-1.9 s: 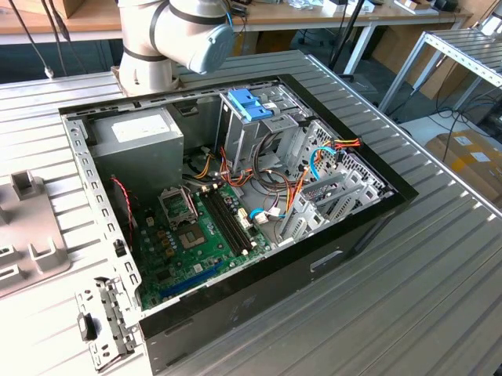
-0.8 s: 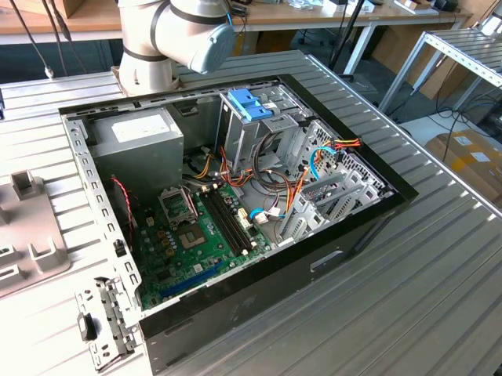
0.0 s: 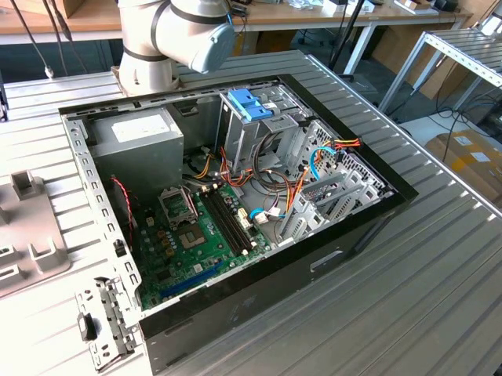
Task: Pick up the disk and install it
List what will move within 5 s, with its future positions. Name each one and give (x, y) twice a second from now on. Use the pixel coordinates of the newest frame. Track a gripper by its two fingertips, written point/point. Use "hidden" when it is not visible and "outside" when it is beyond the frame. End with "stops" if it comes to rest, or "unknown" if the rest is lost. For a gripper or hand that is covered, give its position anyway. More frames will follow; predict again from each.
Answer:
hard disk in blue caddy: (3, 99) (4, 95) (5, 92) (6, 89) (7, 86) (8, 83) (9, 80) (10, 79) (12, 77) stops

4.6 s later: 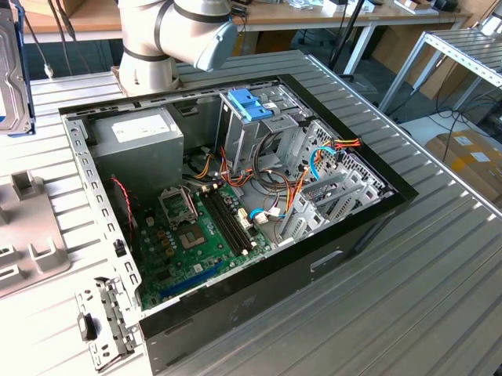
hard disk in blue caddy: (13, 76) (15, 76) (17, 76) (18, 76) (19, 77) (21, 78) (23, 78) (24, 79) (26, 80) stops

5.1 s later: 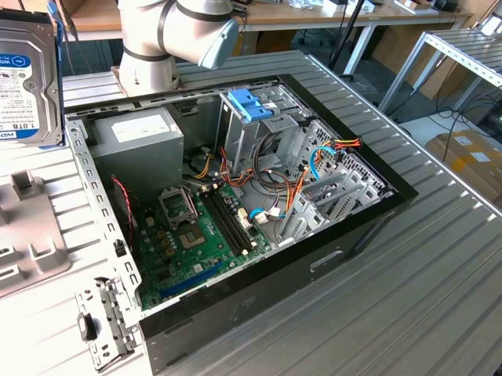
hard disk in blue caddy: (30, 81) (32, 83) (34, 84) (36, 85) (38, 85) (40, 86) (42, 87) (45, 88) (48, 89) (52, 90) (55, 90)
gripper: outside outside outside outside outside (0, 65)/(5, 83) (7, 65)/(11, 83) (13, 66)/(18, 84) (20, 66)/(25, 84) (26, 67)/(32, 85) (33, 67)/(38, 85)

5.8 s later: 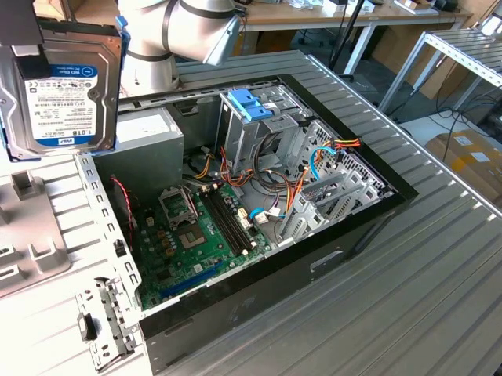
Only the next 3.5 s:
hard disk in blue caddy: (61, 92) (71, 92) (80, 92) (86, 92) (95, 92) (104, 92) (113, 92) (121, 92)
gripper: (44, 68)/(50, 85) (56, 68)/(63, 85) (67, 68)/(73, 85) (74, 68)/(81, 85) (82, 68)/(90, 85) (90, 68)/(98, 85) (99, 68)/(107, 85) (108, 68)/(116, 85)

